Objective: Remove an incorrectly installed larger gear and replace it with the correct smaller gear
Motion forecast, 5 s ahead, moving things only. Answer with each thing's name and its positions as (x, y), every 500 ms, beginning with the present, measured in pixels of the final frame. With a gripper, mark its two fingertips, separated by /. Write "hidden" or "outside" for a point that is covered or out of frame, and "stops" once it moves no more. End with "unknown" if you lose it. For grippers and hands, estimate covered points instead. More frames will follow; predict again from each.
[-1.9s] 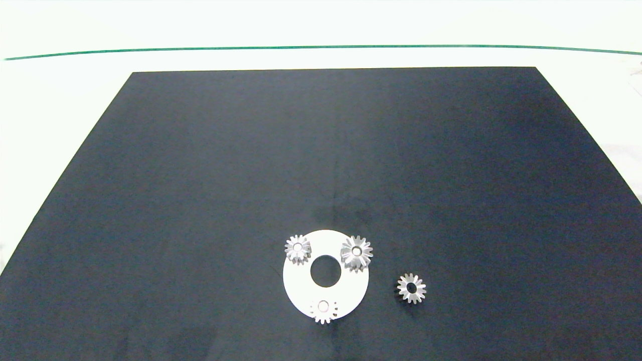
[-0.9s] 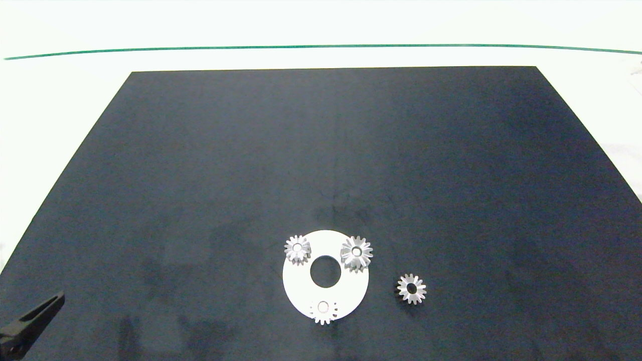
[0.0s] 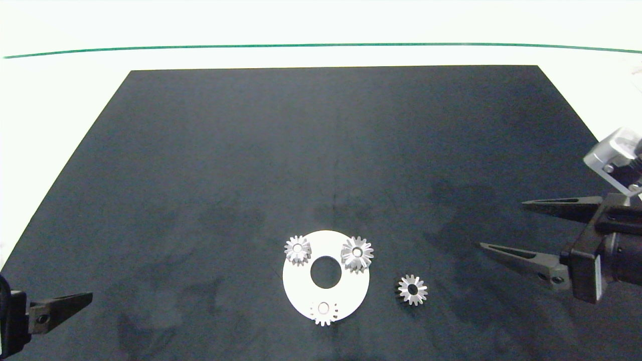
robot's right gripper: (488, 244)/(531, 204) (446, 253)/(483, 201) (380, 266)/(417, 210) (340, 275)/(377, 220) (344, 274)/(378, 225) (344, 271)/(375, 225) (344, 269)/(371, 230) (344, 265)/(366, 234) (346, 263)/(362, 239) (349, 260)/(360, 243) (348, 260)/(356, 247)

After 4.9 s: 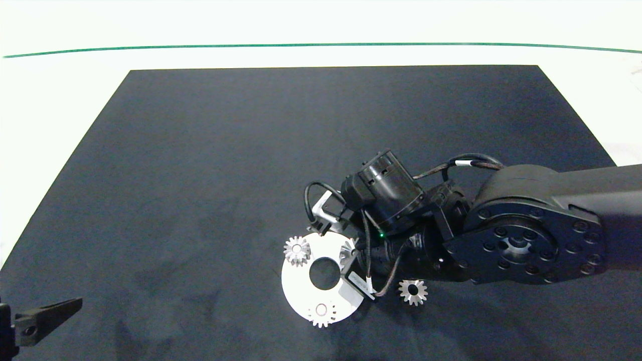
larger silver gear: (355, 255) (355, 250) (376, 229) (401, 231) stops
robot's right gripper: (348, 260)/(356, 247) (346, 258)/(355, 244) (369, 236)/(378, 224) (395, 236)/(404, 226) (382, 253)/(418, 213) (399, 268)/(435, 221) (428, 314)/(460, 257) (386, 310)/(420, 257) (384, 314)/(415, 264) (392, 307)/(417, 267) (397, 302)/(417, 270)

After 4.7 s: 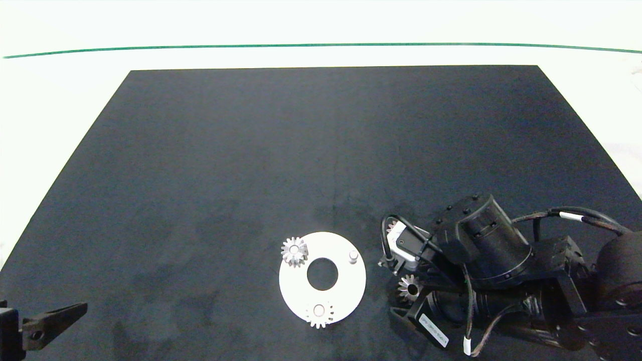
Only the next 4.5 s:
smaller silver gear: (412, 290) (412, 290) (411, 290) (410, 291) (405, 274) (381, 248) (363, 248) (358, 254) stops
robot's right gripper: (394, 304)/(417, 267) (398, 302)/(416, 274) (401, 300)/(414, 279) (403, 295)/(411, 283) (398, 278)/(406, 267) (375, 252)/(384, 240) (357, 253)/(365, 242) (352, 259)/(361, 247) (350, 258)/(358, 247) (333, 279)/(370, 231)

